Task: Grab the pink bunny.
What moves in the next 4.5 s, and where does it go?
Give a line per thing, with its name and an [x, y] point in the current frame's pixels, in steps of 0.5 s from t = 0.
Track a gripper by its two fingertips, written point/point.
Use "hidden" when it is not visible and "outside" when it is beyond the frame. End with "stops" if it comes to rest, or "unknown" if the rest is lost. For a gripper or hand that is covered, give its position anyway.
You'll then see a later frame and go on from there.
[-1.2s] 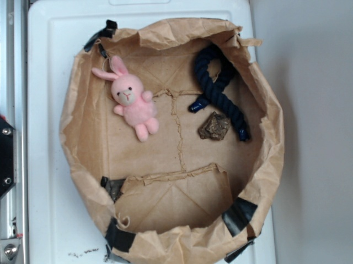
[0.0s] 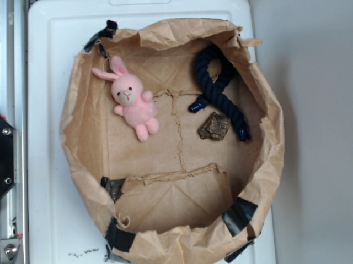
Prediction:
black robot gripper: outside outside [120, 95]/[197, 75] [128, 95]/[203, 74] [140, 95]/[213, 73] [146, 96]/[216, 72] [124, 101]/[190, 66] [113, 106]/[179, 67] [111, 111]/[178, 73] [109, 114]/[176, 77]

